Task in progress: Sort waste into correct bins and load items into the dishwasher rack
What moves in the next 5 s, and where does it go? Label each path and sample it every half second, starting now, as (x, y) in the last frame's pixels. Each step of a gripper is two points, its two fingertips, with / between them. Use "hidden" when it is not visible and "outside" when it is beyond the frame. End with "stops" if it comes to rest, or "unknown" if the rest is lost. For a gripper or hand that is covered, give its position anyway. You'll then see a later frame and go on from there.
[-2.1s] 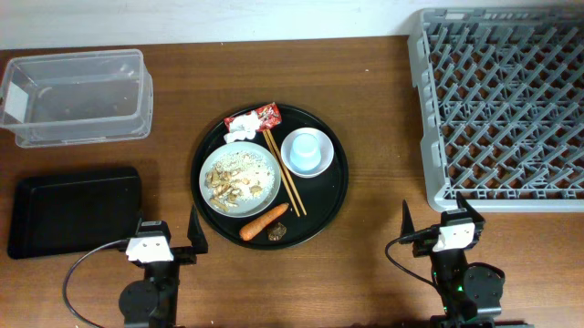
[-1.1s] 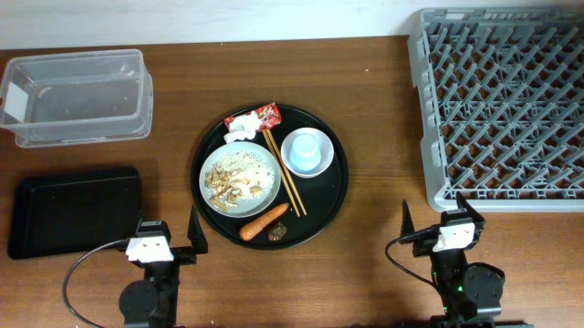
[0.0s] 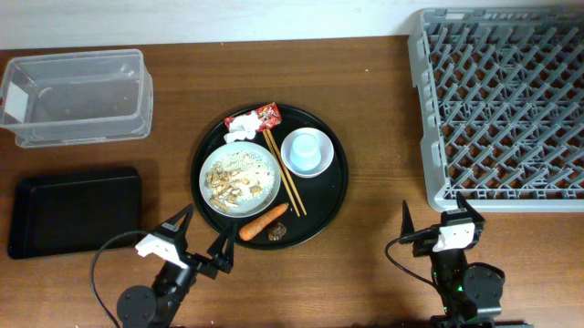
left gripper: (192, 204)/(235, 224) (194, 183)/(236, 195) (200, 168)/(241, 179) (216, 164)/(249, 175) (241, 168)/(259, 175) (260, 173)/(278, 180) (273, 184)/(293, 192) (272, 185)/(292, 195) (272, 186)/(292, 197) (271, 187)/(291, 198) (270, 190)/(288, 201)

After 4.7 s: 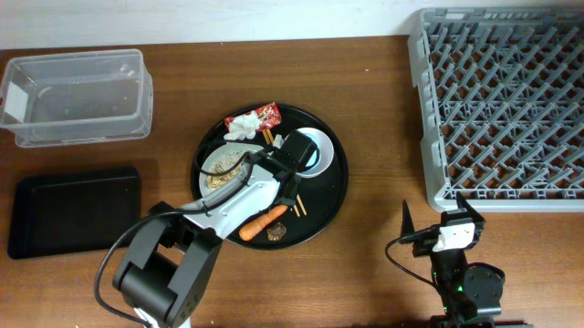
pale grey plate: (240, 179) (240, 179) (240, 179) (240, 179) (238, 180) (234, 181) (226, 179) (217, 176) (201, 180) (152, 176) (109, 180)
rice and food scraps: (237, 180) (237, 180) (237, 180) (237, 180) (235, 181) (231, 182) (223, 180) (214, 178) (197, 181) (149, 177) (105, 181)
left gripper: (271, 188)/(290, 199) (270, 190)/(288, 201) (271, 190)/(288, 201) (274, 193)/(285, 200) (274, 195)/(281, 199) (270, 195)/(277, 199) (263, 191)/(269, 195) (255, 186)/(262, 190) (238, 183)/(245, 187) (191, 168)/(197, 171) (141, 160)/(147, 163)

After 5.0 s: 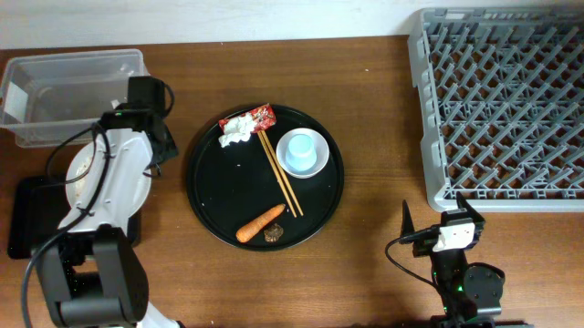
pale grey plate: (109, 180) (81, 190) (70, 192) (69, 187) (68, 182) (68, 177) (58, 172) (54, 168) (82, 166) (142, 169) (203, 180)
rice and food scraps: (105, 181) (78, 204) (75, 208) (77, 209) (82, 209) stops
left gripper: (141, 160)/(147, 163) (102, 163)/(109, 163) (77, 165)/(84, 161) (62, 163)/(69, 159) (49, 161)/(55, 157) (36, 159)/(42, 155) (28, 158)/(34, 153) (24, 157)/(30, 152) (51, 152)/(58, 146) (133, 152)/(140, 148) (227, 168)/(234, 168)

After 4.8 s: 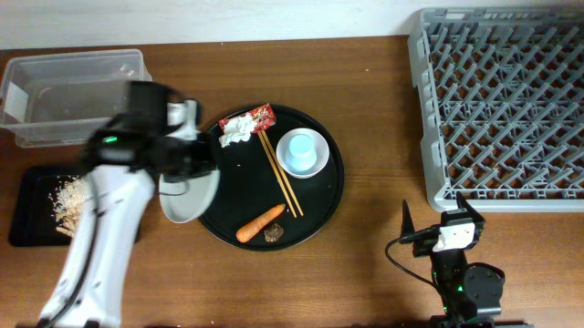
pale grey plate: (189, 182) (224, 177) (227, 178) stops
orange carrot: (259, 223) (259, 223) (259, 223) (259, 223) (259, 223) (259, 223) (259, 223) (260, 224) (261, 221) (255, 141) (140, 61)
left gripper: (208, 168)/(215, 166) (255, 169)/(263, 170) (251, 177)/(264, 178) (246, 184)/(266, 185) (250, 196)/(273, 202) (253, 210)/(275, 220) (252, 215)/(273, 224) (254, 218)/(271, 227) (255, 216)/(272, 222) (246, 138)/(264, 142) (138, 70)/(151, 59)

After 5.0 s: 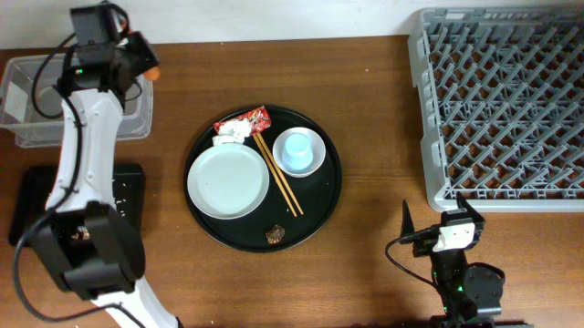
orange carrot: (140, 61) (95, 79) (58, 103) (46, 169) (86, 194) (89, 193) stops
left gripper: (138, 70)/(151, 59) (96, 86)/(108, 73) (56, 111)/(67, 93) (40, 177)/(47, 159) (77, 202)/(84, 183) (77, 204)/(86, 180) (80, 200)/(93, 171) (122, 176)/(142, 153) (241, 191)/(266, 185) (265, 231)/(293, 234) (262, 234)/(289, 236)

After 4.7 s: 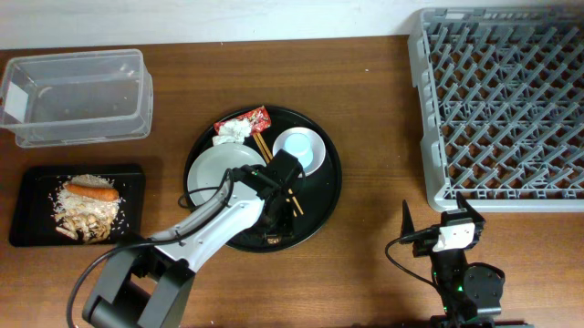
small brown food lump: (275, 234) (275, 234) (274, 235) (272, 237) (269, 232) (232, 193) (112, 164) (78, 196) (83, 205) stops
left gripper: (263, 234)/(289, 236) (262, 235)/(288, 236) (261, 236)/(287, 236) (262, 239)/(283, 239) (260, 233)/(279, 233) (223, 195)/(241, 190) (105, 171)/(121, 157) (61, 197)/(79, 172) (75, 191)/(98, 159) (114, 175)/(136, 147) (158, 162)/(177, 140)

